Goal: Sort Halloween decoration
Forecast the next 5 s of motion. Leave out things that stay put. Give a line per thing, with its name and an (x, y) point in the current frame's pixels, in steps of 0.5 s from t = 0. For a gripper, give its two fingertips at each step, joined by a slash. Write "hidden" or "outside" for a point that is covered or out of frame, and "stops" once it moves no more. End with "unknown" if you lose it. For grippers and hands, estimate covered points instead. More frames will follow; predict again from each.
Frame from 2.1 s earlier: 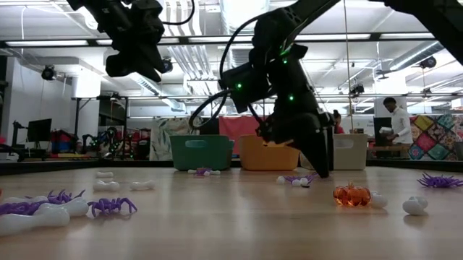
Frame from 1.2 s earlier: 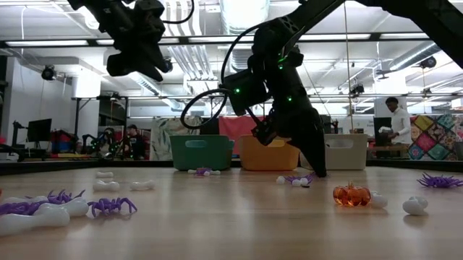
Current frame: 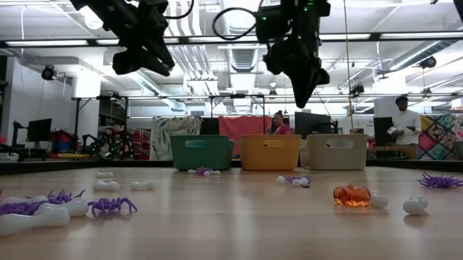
robot's left gripper: (169, 74)/(173, 67) (170, 72)/(175, 65) (170, 72)/(174, 65) (171, 72)/(175, 65) (173, 71)/(177, 64) (174, 70)/(178, 63) stops
robot's right gripper: (301, 106)/(302, 107) (310, 111)/(311, 111) (291, 95)/(292, 96) (285, 117)/(286, 118) (291, 139)/(292, 139) (278, 161)/(279, 162) (279, 166)/(280, 166) (291, 157)/(292, 157) (289, 142)/(290, 142) (288, 149)/(293, 150) (284, 177)/(291, 176)

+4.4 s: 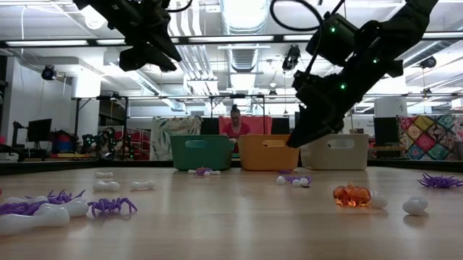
purple toy spider: (284, 172) (283, 172) (283, 172) hidden (260, 172) stops
robot's left gripper: (175, 68)/(179, 61) (176, 68)/(180, 61) (177, 67)/(181, 60) (177, 67)/(181, 60) (177, 67)/(181, 60) (187, 57)/(189, 50) (209, 45)/(209, 39) (216, 20)/(218, 14) (209, 63)/(211, 60) (218, 54)/(219, 51) (219, 25)/(219, 20)
robot's right gripper: (288, 146)/(293, 147) (285, 174)/(292, 174) (282, 178)/(285, 177) (282, 175)/(282, 175) (281, 149)/(281, 149) (269, 139)/(269, 139) (270, 141)/(270, 141) (274, 147)/(274, 147) (273, 147)/(273, 147) (265, 160)/(265, 160) (252, 166)/(252, 166)

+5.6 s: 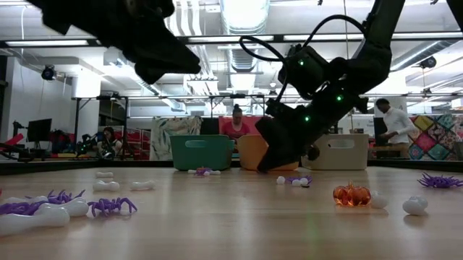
purple toy spider: (262, 172) (269, 173) stops
robot's left gripper: (197, 68)/(196, 63) (206, 71)/(206, 69) (214, 64)/(214, 60) (190, 111)/(190, 106) (196, 107)/(196, 104) (238, 103)/(239, 100) (256, 133)/(259, 132) (269, 155)/(272, 155) (264, 164)/(267, 165) (262, 170)/(264, 171) (261, 172)/(264, 174)
robot's right gripper: (262, 173)/(262, 173) (272, 152)/(272, 152) (273, 128)/(273, 128) (286, 144)/(286, 144) (269, 164)/(269, 164) (272, 153)/(272, 153) (281, 159)/(281, 159) (281, 162)/(281, 162) (278, 159)/(279, 159) (275, 157)/(282, 161) (274, 164)/(284, 170)

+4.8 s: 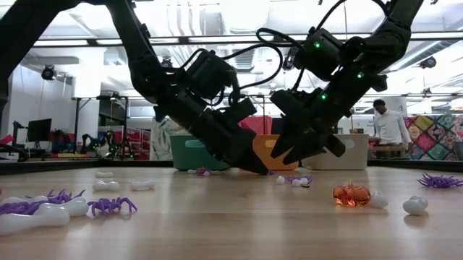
purple toy spider: (271, 173) (271, 173) (272, 173) (274, 164) (277, 153) hidden hidden hidden hidden hidden hidden
robot's left gripper: (262, 172)/(264, 173) (261, 173)/(264, 174) (261, 173)/(264, 174) (259, 161)/(261, 162) (257, 131)/(259, 130) (246, 80)/(247, 79) (237, 71)/(239, 69) (226, 89)/(228, 87) (179, 128)/(179, 127) (110, 149)/(107, 149) (102, 176)/(97, 177)
robot's right gripper: (274, 156)/(284, 162) (268, 173)/(277, 178) (272, 176)/(273, 176) (274, 166)/(274, 166) (277, 144)/(277, 144) (289, 106)/(289, 106) (323, 124)/(323, 124) (324, 140)/(329, 139) (307, 109)/(314, 109) (298, 104)/(303, 105) (299, 106)/(305, 107)

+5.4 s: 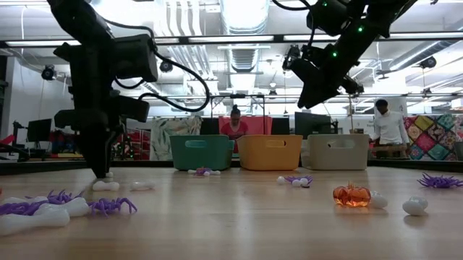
white toy bone: (104, 175) (126, 145) (148, 116) (191, 101) hidden hidden hidden hidden hidden hidden hidden
robot's left gripper: (102, 179)/(100, 180) (107, 168)/(107, 168) (147, 116)/(147, 116) (195, 94)/(195, 94) (204, 127)/(204, 127) (202, 148)/(202, 148) (205, 147)/(204, 147) (201, 142)/(201, 142) (213, 98)/(213, 97) (222, 73)/(221, 71) (212, 74)/(211, 72)
robot's right gripper: (299, 107)/(305, 108) (302, 111)/(307, 111) (300, 109)/(305, 110) (297, 102)/(300, 103) (306, 103)/(308, 104) (307, 104)/(309, 105) (307, 104)/(309, 105) (307, 104)/(309, 105) (305, 102)/(307, 103) (293, 84)/(295, 88) (307, 72)/(309, 79)

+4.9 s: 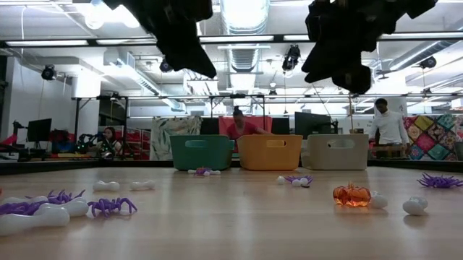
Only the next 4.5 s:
robot's left gripper: (212, 74)/(212, 72) (217, 78)/(217, 76) (250, 108)/(251, 106) (287, 148)/(288, 147) (287, 167)/(289, 167) (286, 170)/(287, 171) (281, 174)/(283, 174) (287, 159)/(288, 159) (289, 180)/(291, 181) (288, 183)/(290, 183)
robot's right gripper: (306, 72)/(307, 79) (323, 105)/(324, 108) (346, 143)/(348, 145) (339, 154)/(340, 156) (320, 160)/(322, 161) (321, 180)/(323, 181) (319, 171)/(322, 173) (325, 155)/(332, 160) (310, 164)/(320, 170) (306, 172)/(317, 179)

